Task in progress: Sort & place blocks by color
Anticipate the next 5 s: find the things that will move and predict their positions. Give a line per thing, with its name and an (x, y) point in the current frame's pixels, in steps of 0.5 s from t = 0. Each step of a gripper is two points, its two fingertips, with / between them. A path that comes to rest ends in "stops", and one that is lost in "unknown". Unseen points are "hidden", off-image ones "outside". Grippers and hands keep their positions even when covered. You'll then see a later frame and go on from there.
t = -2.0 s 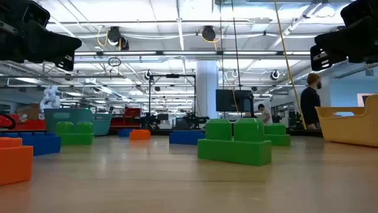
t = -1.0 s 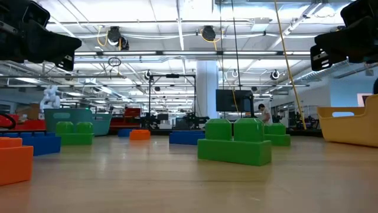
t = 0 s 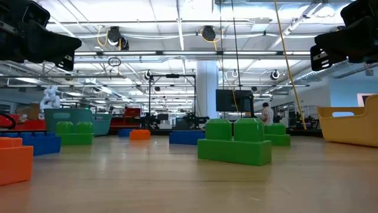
green two-stud block: (74, 133) (74, 133) (74, 133) (74, 133) (74, 133) (74, 133) (74, 133) (74, 133) (74, 133) (74, 133) (114, 108)
robot's left gripper: (79, 42)/(77, 41) (80, 33)/(79, 32) (89, 17)/(88, 16) (102, 58)/(102, 49) (107, 68)/(108, 61) (104, 90)/(103, 84) (85, 102)/(78, 95) (84, 107)/(76, 105) (83, 130)/(73, 132) (80, 142)/(71, 147) (109, 126)/(106, 127)
robot's right gripper: (319, 53)/(319, 53) (318, 42)/(318, 42) (304, 29)/(303, 30) (283, 28)/(282, 34) (250, 58)/(252, 57) (251, 83)/(253, 83) (242, 76)/(244, 80) (226, 72)/(230, 76) (226, 72)/(231, 75) (229, 78)/(234, 80) (230, 79)/(234, 81)

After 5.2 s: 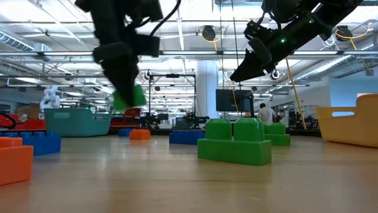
green two-stud block: (129, 98) (157, 81) (184, 64) (206, 50) (209, 50) (212, 50) (213, 50) (218, 58) (245, 71) (296, 77) (339, 87)
robot's left gripper: (136, 105)/(135, 105) (161, 89)/(161, 89) (199, 61)/(200, 59) (212, 58)/(215, 55) (215, 58)/(217, 55) (217, 55)/(219, 52) (220, 50)/(223, 46) (219, 52)/(222, 49) (188, 43)/(193, 42) (182, 59)/(186, 58) (183, 57)/(186, 55)
robot's right gripper: (230, 80)/(235, 81) (233, 83)/(237, 84) (216, 42)/(217, 49) (214, 30)/(214, 38) (215, 33)/(215, 41) (215, 35)/(215, 43) (215, 36)/(215, 43) (218, 47)/(218, 50) (243, 60)/(243, 61) (296, 63)/(296, 68) (355, 81)/(354, 87)

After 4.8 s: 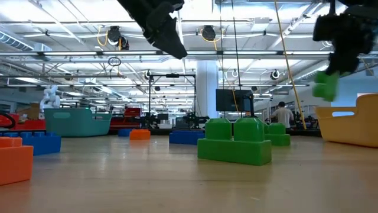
green two-stud block: (326, 85) (359, 91) hidden hidden hidden hidden hidden hidden hidden hidden hidden
robot's left gripper: (182, 58)/(186, 56) (182, 61)/(186, 59) (183, 74)/(186, 73) (218, 75)/(221, 71) (239, 67)/(241, 58) (241, 74)/(243, 69) (199, 106)/(196, 103) (192, 113)/(187, 114) (192, 120)/(185, 122) (189, 128)/(182, 131) (185, 140)/(178, 145)
robot's right gripper: (330, 77)/(329, 82) (367, 80)/(364, 89) (340, 67)/(334, 87) (286, 45)/(274, 70) (268, 53)/(264, 69) (265, 35)/(261, 47) (268, 35)/(263, 47) (269, 38)/(264, 49) (269, 42)/(264, 53) stops

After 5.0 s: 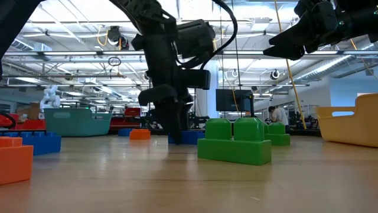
blue block: (187, 137) (188, 137) (185, 132) (165, 105) (142, 85) hidden hidden hidden hidden hidden hidden
robot's left gripper: (185, 140)/(178, 145) (185, 141)/(179, 145) (184, 138)/(181, 141) (162, 102)/(163, 104) (127, 87)/(130, 88) (98, 96)/(102, 98) (81, 105)/(89, 109) (87, 104)/(96, 108) (119, 98)/(126, 99) (134, 104)/(146, 105) (139, 118)/(157, 119)
robot's right gripper: (269, 42)/(264, 53) (269, 42)/(264, 53) (269, 43)/(264, 53) (269, 43)/(264, 53) (269, 43)/(265, 54) (270, 44)/(265, 56) (270, 44)/(265, 56) (270, 43)/(265, 55) (269, 43)/(265, 54) (268, 37)/(263, 49) (278, 43)/(268, 60)

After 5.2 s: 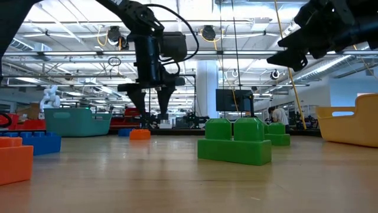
orange block: (140, 134) (140, 134) (142, 123) (145, 112) (121, 79) (23, 43) hidden hidden hidden hidden hidden
robot's left gripper: (144, 118)/(162, 118) (135, 132)/(153, 134) (135, 139)/(149, 141) (143, 123)/(151, 121) (127, 87)/(130, 81) outside outside outside outside outside outside
robot's right gripper: (278, 45)/(268, 61) (278, 45)/(268, 61) (283, 48)/(271, 64) (286, 49)/(273, 65) (286, 50)/(273, 66) (283, 43)/(271, 61) (285, 38)/(272, 58) (293, 32)/(276, 55) (300, 28)/(279, 52) stops

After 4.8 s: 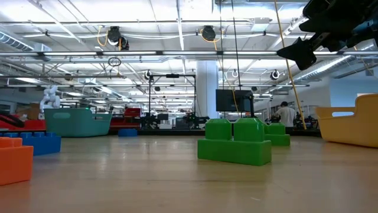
blue block: (28, 144) (28, 144) (28, 144) (29, 143) (32, 141) (40, 141) (59, 145) (86, 143) (95, 142) stops
robot's left gripper: outside (32, 53)/(50, 52) (32, 77)/(44, 82) (13, 122)/(25, 128) (25, 140)/(40, 144) (38, 143)/(53, 146) (58, 144)/(61, 145) (85, 136)/(85, 136) (109, 103)/(110, 103) (94, 108)/(108, 102) (85, 123)/(102, 119)
robot's right gripper: (300, 28)/(279, 52) (302, 33)/(281, 56) (301, 32)/(280, 55) (301, 32)/(281, 56) (302, 34)/(281, 57) (302, 35)/(281, 58) (302, 35)/(281, 58) (302, 36)/(281, 58) (303, 39)/(282, 60) stops

